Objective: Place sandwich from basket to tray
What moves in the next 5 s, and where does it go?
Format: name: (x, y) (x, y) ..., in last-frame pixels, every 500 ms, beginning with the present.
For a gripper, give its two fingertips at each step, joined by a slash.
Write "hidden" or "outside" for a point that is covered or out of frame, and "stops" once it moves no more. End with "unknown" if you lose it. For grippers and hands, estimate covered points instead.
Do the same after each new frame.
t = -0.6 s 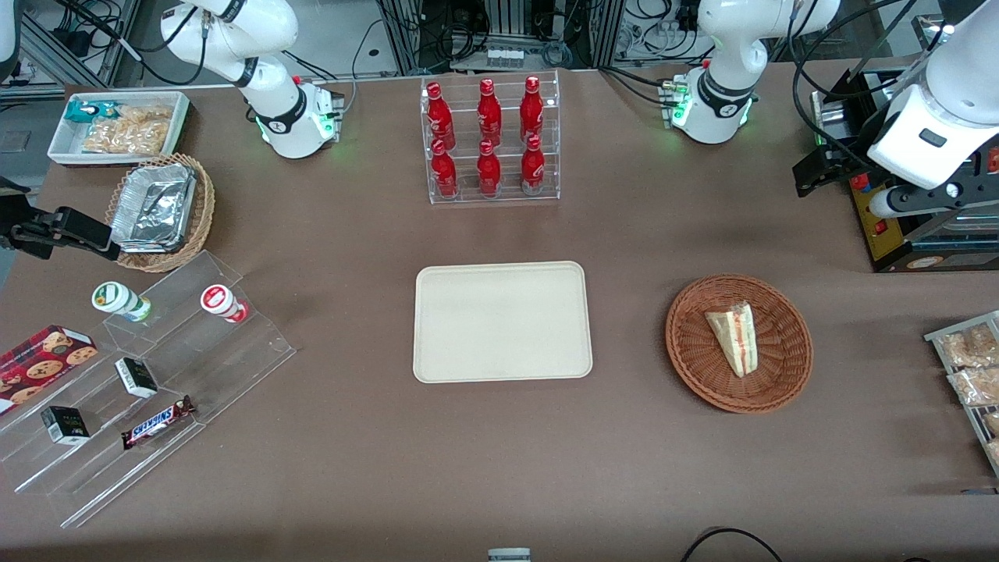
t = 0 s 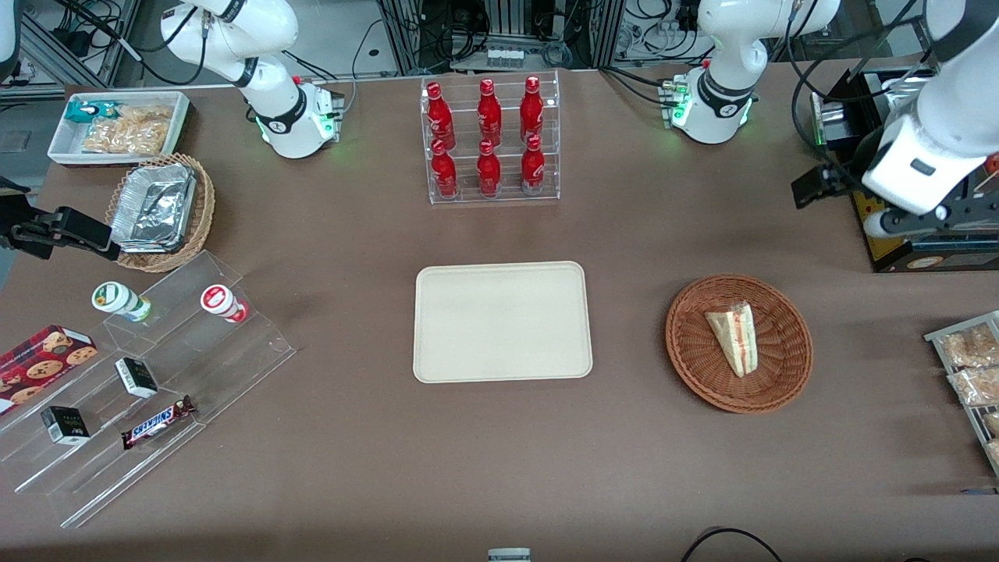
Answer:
wedge sandwich: (734, 337) (734, 337) (734, 337) (734, 337) (734, 338) (728, 338) (683, 323) (579, 308) (514, 303) (503, 312) (503, 312)
gripper: (799, 203)/(862, 193) (760, 275)/(810, 265) (733, 315)/(772, 298) (721, 327)/(758, 309) (716, 325)/(738, 315) (729, 325)/(737, 322) (680, 297)/(688, 296) (578, 277)/(587, 277) (513, 274)/(522, 274) (500, 291)/(512, 290) (486, 299)/(520, 297)

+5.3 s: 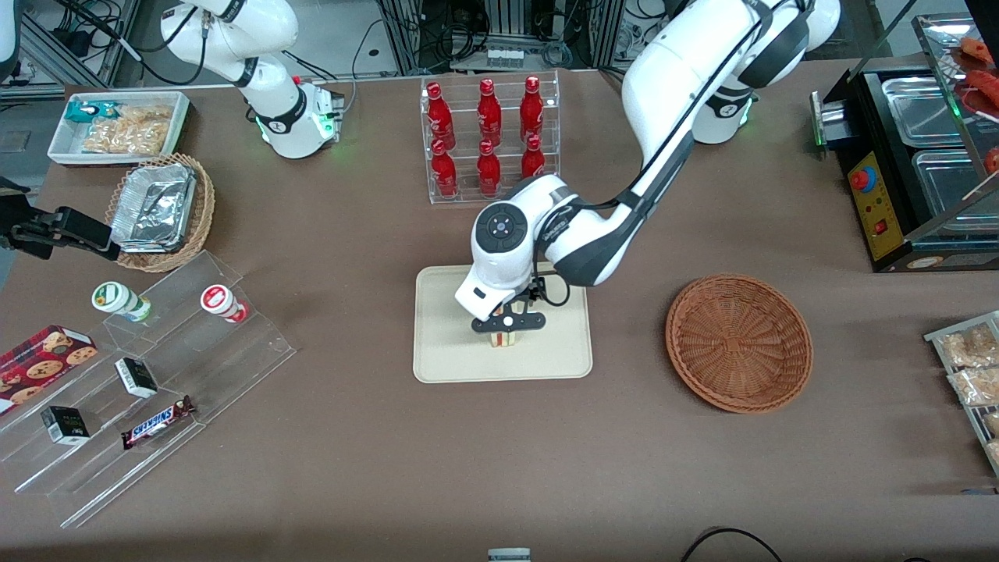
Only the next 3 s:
gripper: (485, 306)/(529, 302) (558, 299)/(607, 287) (702, 241)/(762, 225) (789, 190)/(854, 167) (818, 172)/(886, 149) (806, 182)/(872, 162) (821, 189)/(888, 177)

